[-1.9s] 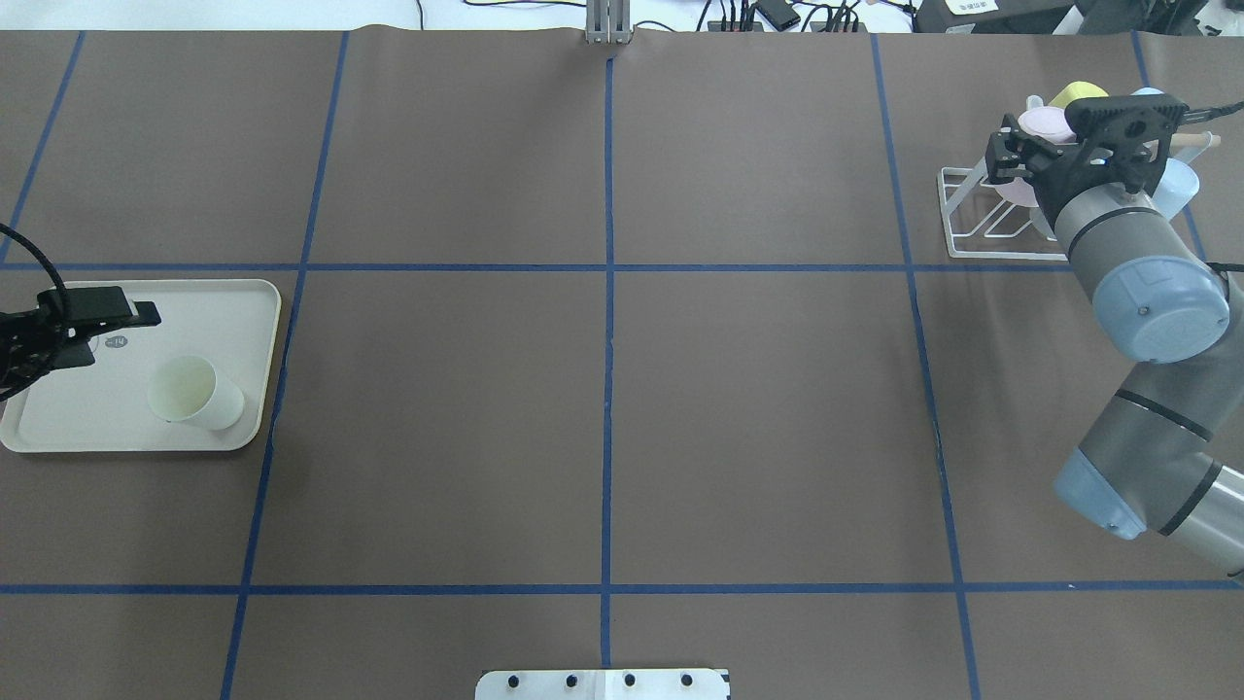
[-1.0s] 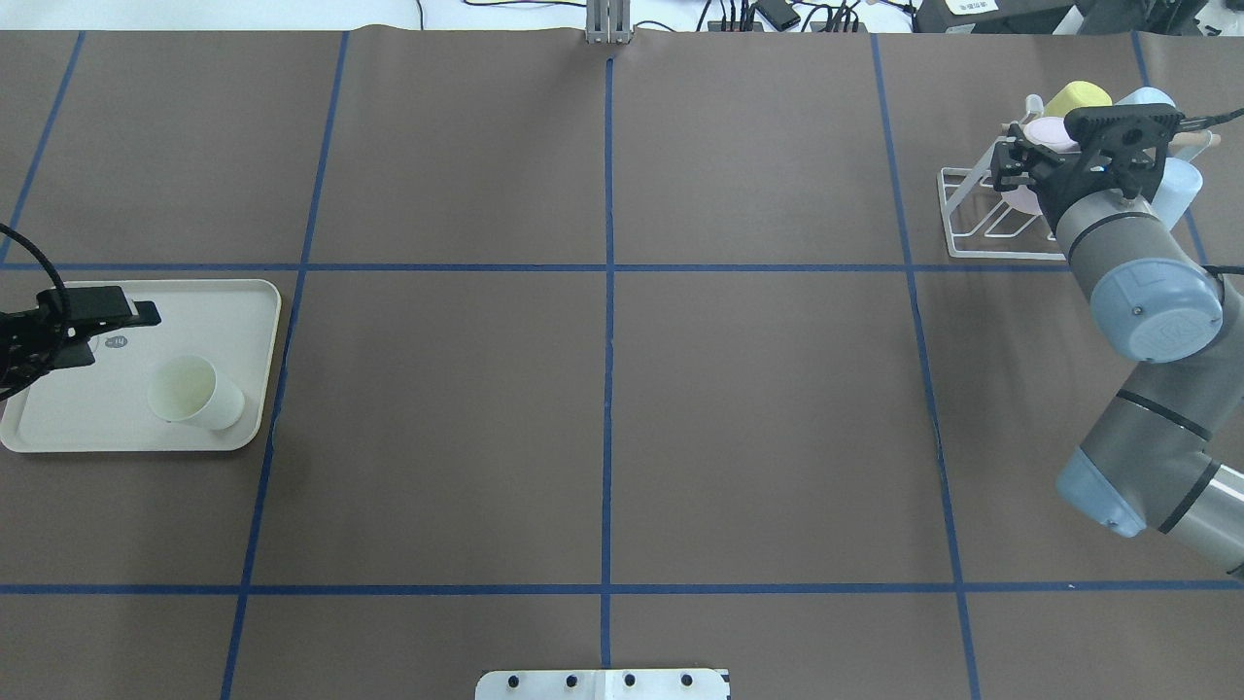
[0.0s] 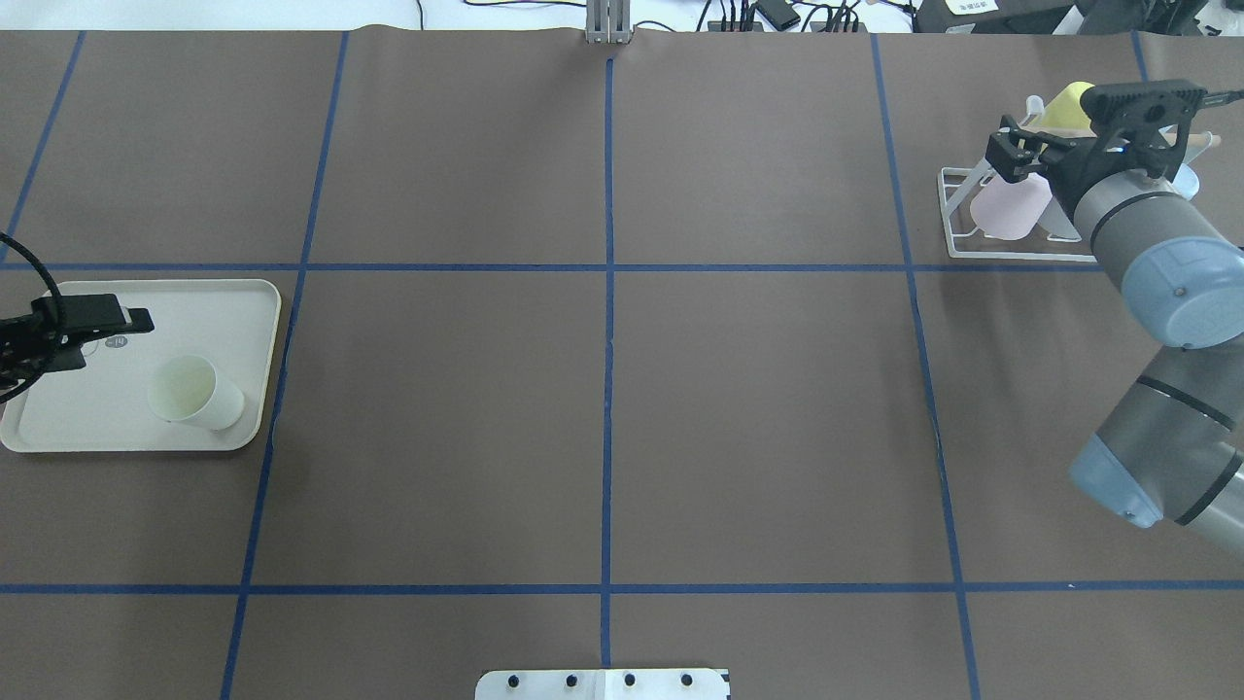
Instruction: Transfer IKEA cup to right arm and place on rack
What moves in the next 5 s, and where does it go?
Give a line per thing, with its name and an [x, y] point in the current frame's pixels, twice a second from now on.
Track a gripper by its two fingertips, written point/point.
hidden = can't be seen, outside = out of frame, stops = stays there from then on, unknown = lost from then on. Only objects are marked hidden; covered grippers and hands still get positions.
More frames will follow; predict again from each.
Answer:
robot's left gripper: [81, 357]/[146, 325] [32, 409]/[105, 397] [30, 448]/[102, 447] [21, 440]/[91, 440] [69, 406]/[141, 403] [85, 383]/[157, 381] [106, 375]/[169, 372] [121, 371]/[177, 368] [129, 375]/[182, 372] [142, 387]/[189, 385] [159, 392]/[178, 392]
robot's right gripper: [1005, 123]/[1090, 117] [1010, 103]/[1095, 97] [982, 103]/[1059, 105] [941, 97]/[1010, 114] [931, 97]/[998, 116] stops

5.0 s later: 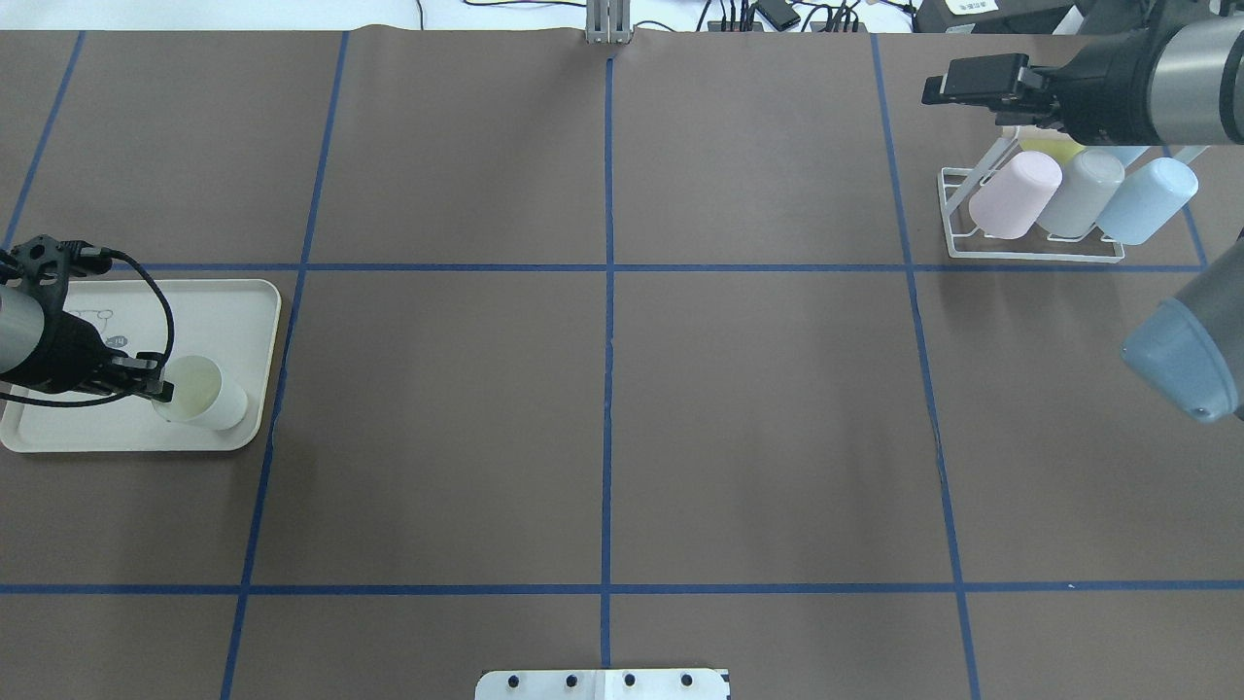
white cup: [200, 393] [153, 342] [147, 204] [190, 105] [295, 79] [366, 69] [397, 89] [413, 100] [437, 117] [463, 138] [474, 148]
robot's left gripper: [161, 392]/[174, 392] [107, 347]/[109, 347] [44, 201]/[46, 200] [163, 135]/[164, 133] [303, 127]/[303, 125] [375, 127]/[374, 124] [411, 149]/[410, 146] [416, 150]/[414, 147] [444, 171]/[443, 168] [473, 194]/[472, 191] [483, 200]/[482, 197]
robot's right gripper: [926, 94]/[993, 114] [926, 94]/[993, 114] [903, 91]/[968, 116] [795, 95]/[859, 133] [660, 78]/[727, 135] [547, 52]/[610, 126] [502, 50]/[549, 132] [497, 52]/[526, 139] [486, 64]/[512, 151] [483, 69]/[510, 155] [480, 74]/[507, 160]

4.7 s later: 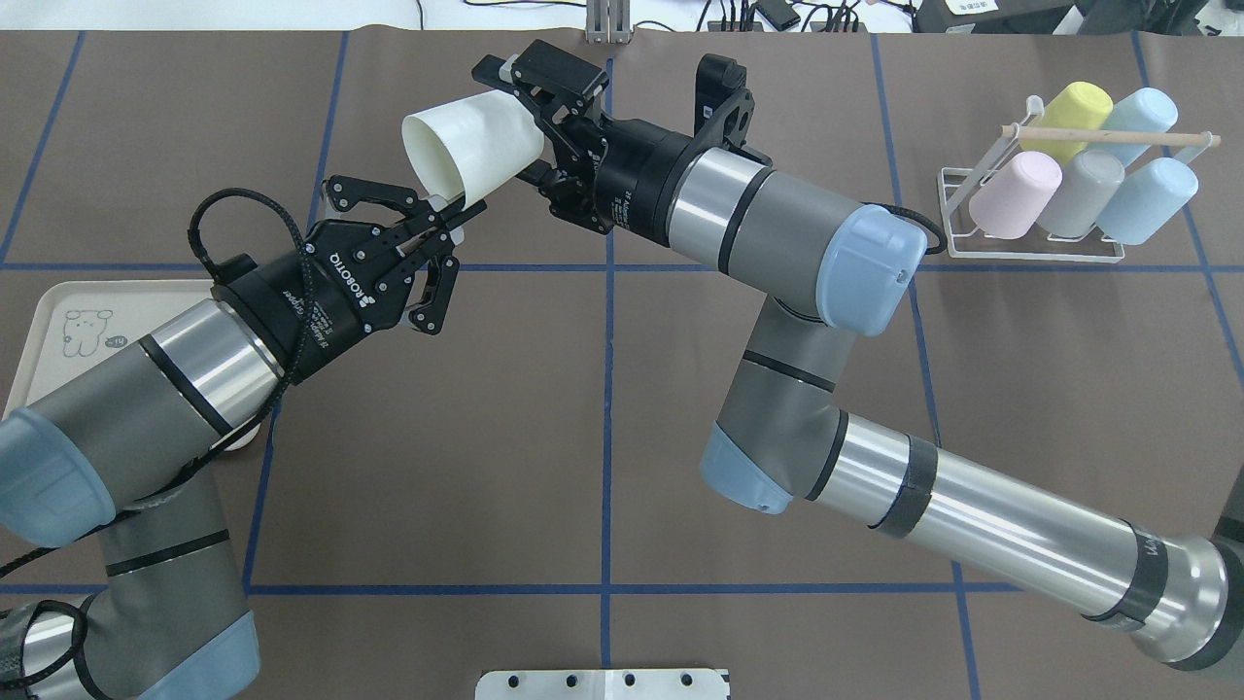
white cup: [472, 146] [475, 150] [478, 155] [475, 154] [562, 87] [649, 19] hidden hidden [1024, 37] [1031, 48] [1036, 53]
robot's left gripper: [479, 198]/[478, 196] [485, 203]/[484, 200] [488, 208]/[487, 206] [496, 223]/[481, 195] [480, 266]/[429, 166] [388, 312]/[355, 218] [286, 336]/[278, 258] [156, 352]/[170, 292] [46, 369]/[80, 324] [38, 373]/[76, 332] [34, 384]/[77, 349]
robot's right gripper: [482, 72]/[508, 157] [479, 76]/[506, 161] [475, 85]/[501, 163] [475, 92]/[494, 153] [526, 24]/[542, 90] outside outside outside [1003, 2]/outside [1002, 22]/[1061, 12] [1010, 27]/[1069, 17]

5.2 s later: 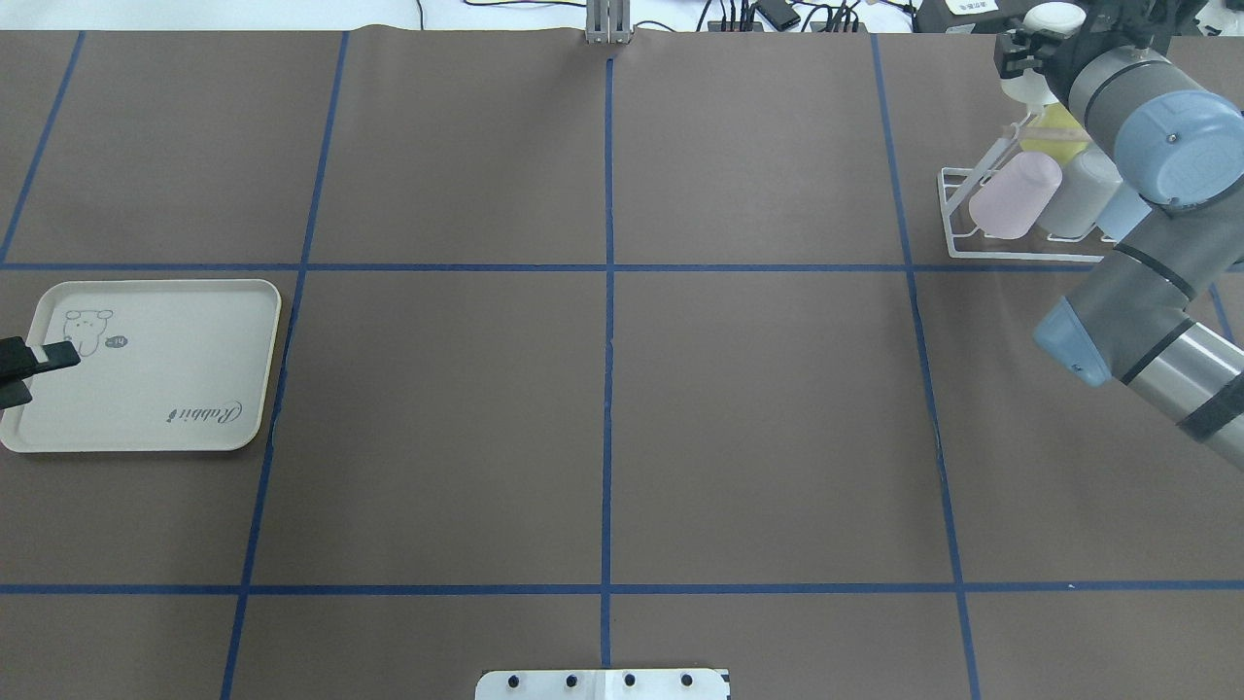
white cup: [1038, 54] [1041, 64] [1035, 78] [1017, 104] [1005, 122] stops
robot's left gripper: [31, 387]/[75, 353] [30, 388]/[75, 355] [30, 389]/[75, 355] [31, 388]/[76, 355] [3, 385]/[51, 357] outside outside outside outside outside outside
robot's right gripper: [1013, 29]/[1072, 19] [1021, 39]/[1080, 29] [1007, 61]/[1065, 51] [1004, 76]/[1080, 63] [1000, 78]/[1080, 63] [1078, 58]/[1153, 41] [1177, 100]/outside [1226, 186]/outside outside outside outside

